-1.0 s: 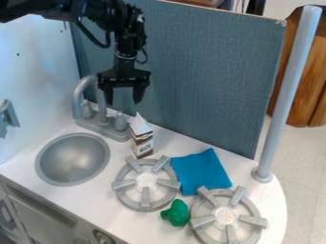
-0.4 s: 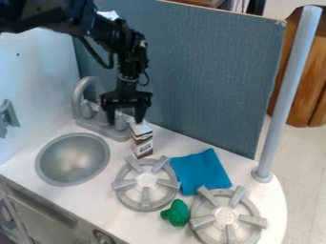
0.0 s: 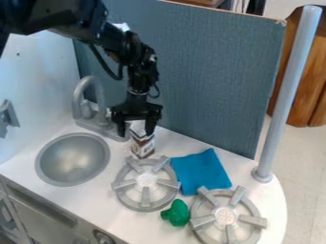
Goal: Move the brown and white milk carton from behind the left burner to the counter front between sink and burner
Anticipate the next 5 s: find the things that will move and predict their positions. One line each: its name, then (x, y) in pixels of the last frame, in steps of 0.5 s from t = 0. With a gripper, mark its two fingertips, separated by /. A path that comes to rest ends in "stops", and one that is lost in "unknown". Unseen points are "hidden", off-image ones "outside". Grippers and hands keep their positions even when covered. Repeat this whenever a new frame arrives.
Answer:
brown and white milk carton: (142, 139) (142, 138) (142, 138) (142, 138) (142, 138) (143, 138) (144, 138) (142, 132) (133, 130) (113, 138) (98, 151)
black robot gripper: (122, 137)/(149, 136) (128, 133)/(153, 130) (138, 125)/(162, 118) (133, 125)/(155, 116) (131, 130)/(152, 122) (133, 135)/(153, 127) (135, 135)/(154, 128) (132, 131)/(152, 123) (121, 128)/(142, 121) (99, 136)/(122, 129) (83, 147)/(108, 140)

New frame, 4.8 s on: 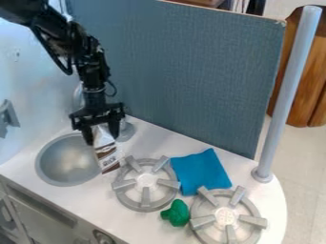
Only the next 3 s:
brown and white milk carton: (105, 149) (88, 153) (82, 164) (84, 175) (88, 177) (91, 175) (93, 175)
black robot gripper: (90, 146)/(115, 139) (71, 149)/(98, 142) (66, 159)/(93, 154) (69, 170)/(96, 166) (78, 161)/(106, 156) (88, 148)/(116, 141) (94, 140)/(122, 131)

